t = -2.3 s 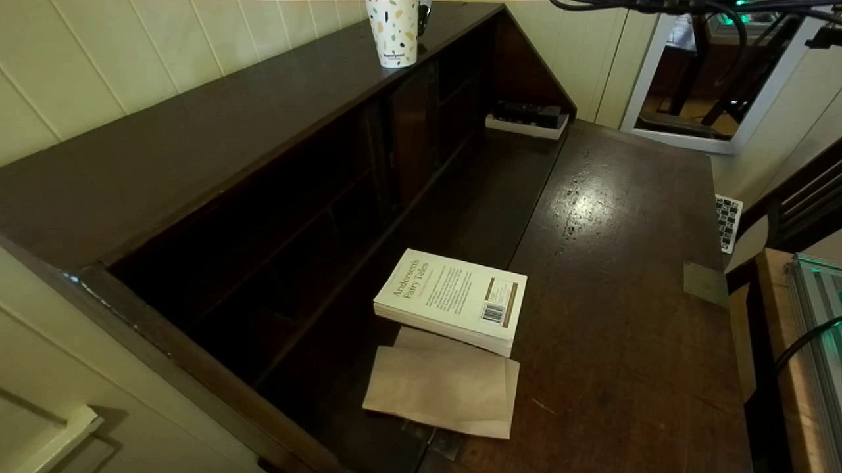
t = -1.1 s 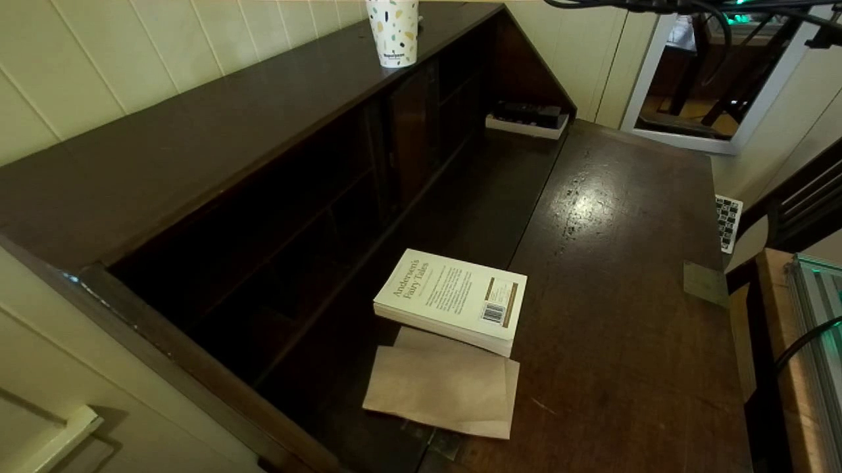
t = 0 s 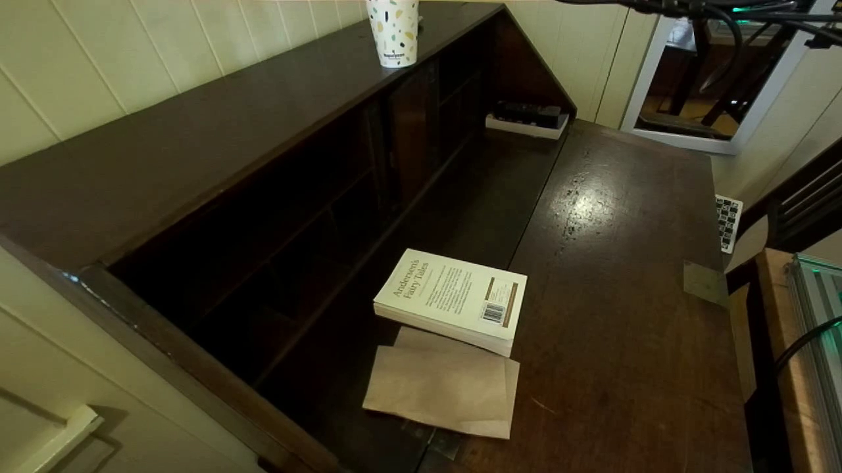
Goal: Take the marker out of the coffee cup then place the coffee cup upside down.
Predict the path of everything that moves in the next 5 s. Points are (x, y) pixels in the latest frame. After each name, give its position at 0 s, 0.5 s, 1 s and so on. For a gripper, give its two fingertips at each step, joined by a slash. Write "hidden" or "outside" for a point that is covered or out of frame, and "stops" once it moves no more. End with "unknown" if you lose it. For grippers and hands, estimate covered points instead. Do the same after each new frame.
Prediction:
robot gripper: outside outside outside (454, 12)/(401, 0) (452, 18)/(399, 5) (443, 24)/(391, 9) (438, 28)/(386, 13) (435, 33)/(383, 16) (428, 37)/(378, 20) (422, 36)/(376, 21) (417, 34)/(375, 20)

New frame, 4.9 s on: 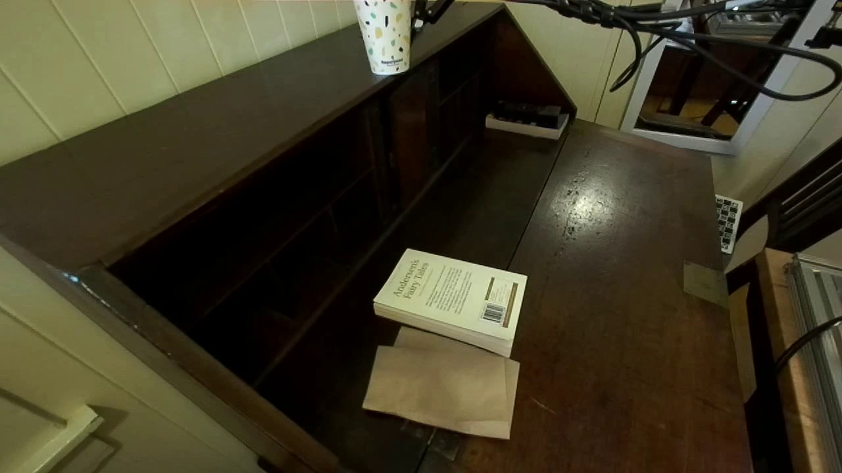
robot gripper: (417, 32)/(376, 18) (419, 39)/(371, 21) (428, 16)/(376, 3) outside outside outside outside outside outside outside outside

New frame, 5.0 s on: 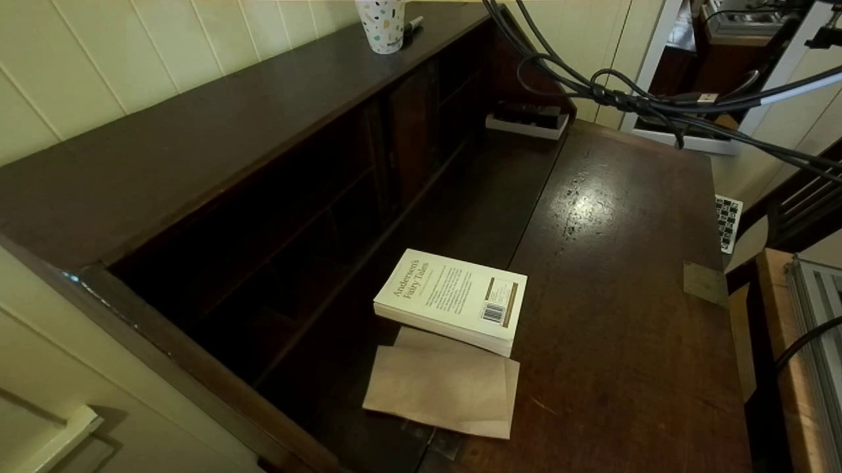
robot gripper: outside outside outside outside (368, 13)/(360, 4) (360, 15)/(351, 7) (349, 12)/(342, 8) outside outside outside outside

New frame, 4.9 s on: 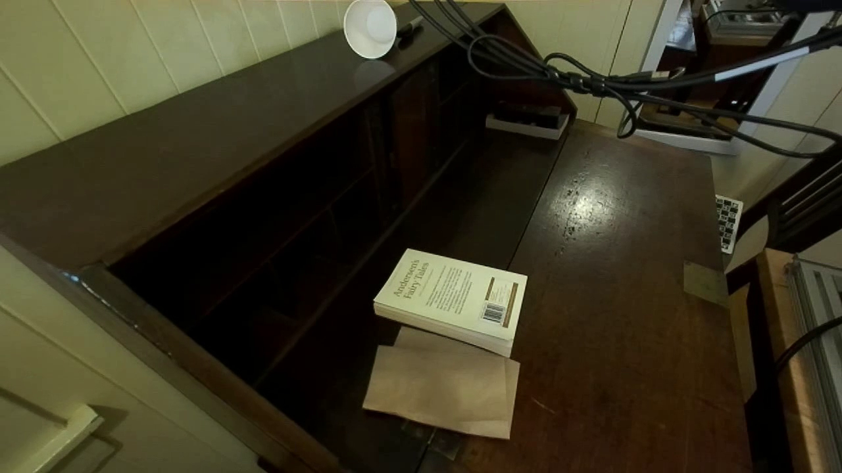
speckled paper coffee cup: (371, 29) (371, 29) (371, 29) (372, 28) (373, 28) (373, 25) (373, 21) (372, 18) (359, 4) (347, 1) (334, 0)

